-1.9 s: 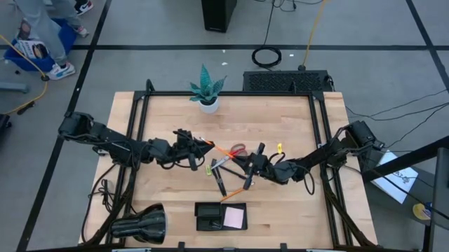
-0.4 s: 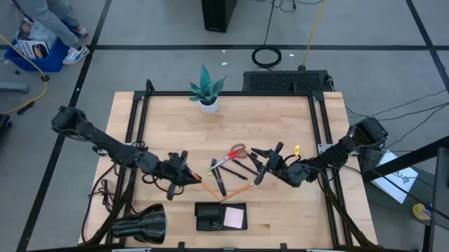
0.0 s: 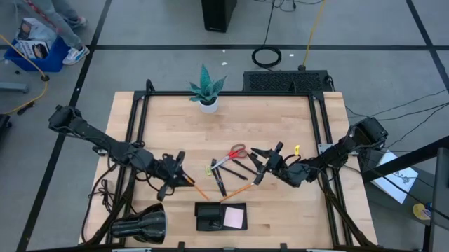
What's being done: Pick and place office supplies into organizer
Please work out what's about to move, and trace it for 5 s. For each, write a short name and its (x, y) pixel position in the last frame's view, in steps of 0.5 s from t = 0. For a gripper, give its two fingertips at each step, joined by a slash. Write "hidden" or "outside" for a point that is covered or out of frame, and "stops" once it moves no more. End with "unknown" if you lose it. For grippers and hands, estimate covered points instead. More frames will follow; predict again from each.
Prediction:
orange pencil: (196, 187) (190, 197) (192, 198) (198, 204) (203, 207) stops
robot's left gripper: (195, 184)/(195, 186) (191, 196)/(190, 197) (195, 198)/(194, 200) (200, 192)/(196, 199) (204, 183)/(200, 194) (208, 165)/(207, 176) stops
robot's right gripper: (248, 153)/(251, 148) (248, 153)/(251, 149) (248, 153)/(251, 149) (248, 154)/(251, 149) (244, 169)/(245, 163) (247, 190)/(246, 184) (257, 183)/(256, 177) (254, 183)/(254, 178) (252, 186)/(252, 180) (249, 188)/(248, 183) (251, 186)/(251, 185)

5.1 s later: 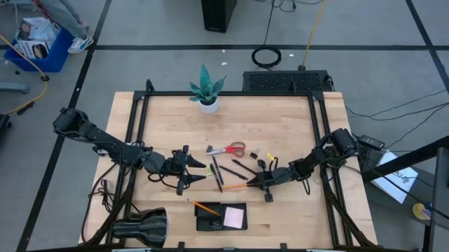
orange pencil: (239, 186) (238, 186) (236, 187) (233, 183) (230, 178) (226, 173) (222, 169) (222, 169) (222, 169) stops
robot's left gripper: (207, 167)/(207, 177) (207, 166)/(207, 175) (207, 164)/(208, 172) (208, 162)/(209, 168) (206, 167)/(208, 170) (206, 168)/(208, 171) (205, 171)/(206, 175) (204, 172)/(205, 175) (205, 172)/(205, 173) (205, 173)/(205, 174) (204, 176)/(204, 177)
robot's right gripper: (251, 186)/(250, 185) (249, 185)/(248, 184) (248, 185)/(248, 184) (248, 184)/(248, 183) (245, 177)/(245, 176) (238, 172)/(238, 171) (234, 167)/(234, 166) (234, 168)/(234, 167) (234, 169)/(234, 168) (234, 169)/(234, 168) (233, 171)/(233, 165)

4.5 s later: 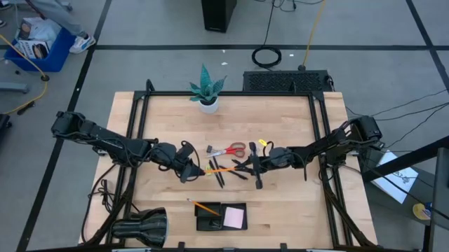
orange pencil: (222, 170) (223, 173) (224, 175) (224, 172) (224, 172) (224, 171) (224, 171) (224, 172) (224, 172) (226, 179) (226, 186)
robot's left gripper: (205, 173)/(205, 174) (204, 176)/(204, 177) (206, 179)/(205, 179) (206, 177)/(206, 177) (206, 175)/(206, 176) (206, 175)/(206, 176) (207, 174)/(206, 175) (206, 174)/(206, 175) (207, 172)/(206, 174) (207, 167)/(207, 176) (201, 155)/(202, 164)
robot's right gripper: (234, 169)/(234, 168) (233, 171)/(233, 165) (237, 172)/(236, 162) (258, 176)/(256, 166) (248, 166)/(247, 157) (241, 170)/(239, 161) (241, 172)/(240, 164) (240, 171)/(240, 169) (240, 171)/(240, 170) (238, 174)/(237, 173) (238, 181)/(237, 180)

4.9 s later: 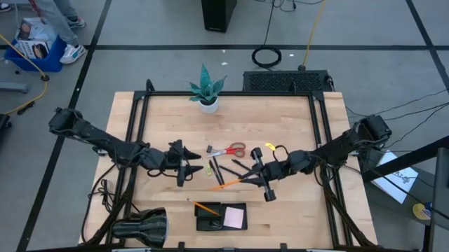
orange pencil: (227, 184) (225, 191) (223, 198) (221, 205) (216, 208) stops
robot's left gripper: (202, 157)/(203, 166) (197, 149)/(199, 159) stops
robot's right gripper: (239, 180)/(239, 179) (234, 192)/(234, 191) (235, 196)/(235, 195) (223, 205)/(223, 204) (213, 212)/(213, 211) (211, 214)/(209, 209) (219, 198)/(218, 190) (241, 174)/(242, 167) (259, 158)/(261, 152) (257, 168)/(259, 163) (253, 173)/(255, 167)

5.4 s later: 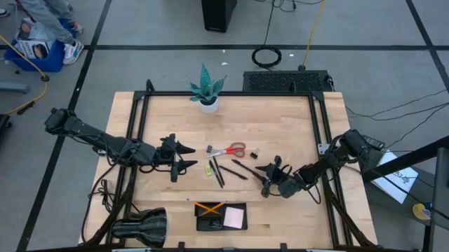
black pen: (245, 167) (245, 167) (243, 170) (240, 170) (235, 170) (225, 169) (215, 162) (213, 161) (213, 161) (213, 163) (213, 165)
robot's left gripper: (196, 151)/(198, 161) (196, 151)/(198, 161) (196, 151)/(198, 161) (196, 151)/(198, 161) (197, 150)/(198, 160) (198, 146)/(198, 156) (202, 149)/(202, 159) (205, 151)/(206, 161) (206, 155)/(206, 159) (206, 157)/(206, 161) (206, 159)/(206, 162)
robot's right gripper: (252, 173)/(254, 168) (251, 174)/(253, 169) (252, 173)/(252, 172) (247, 174)/(247, 173) (244, 171)/(244, 170) (232, 174)/(232, 173) (224, 163)/(225, 162) (223, 166)/(223, 164) (223, 166)/(223, 164) (223, 166)/(223, 164) (222, 171)/(223, 168)

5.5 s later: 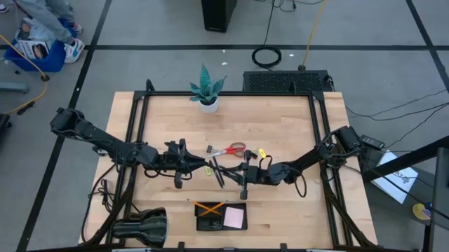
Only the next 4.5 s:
black pen: (214, 168) (212, 168) (208, 181) (203, 194) (200, 205) (201, 205) stops
robot's left gripper: (206, 160)/(205, 162) (205, 159)/(205, 162) (203, 177)/(201, 181) (200, 186)/(198, 189) (196, 194)/(194, 198) (194, 197)/(191, 201) (200, 200)/(197, 204) (201, 197)/(197, 204) (205, 187)/(199, 198) (208, 166)/(204, 177)
robot's right gripper: (223, 176)/(223, 173) (229, 185)/(229, 182) (246, 172)/(246, 170) (257, 166)/(257, 164) (257, 166)/(258, 164) (257, 166)/(258, 164) (258, 166)/(258, 164) (258, 167)/(258, 165) (258, 167)/(258, 165) (249, 162)/(250, 159)

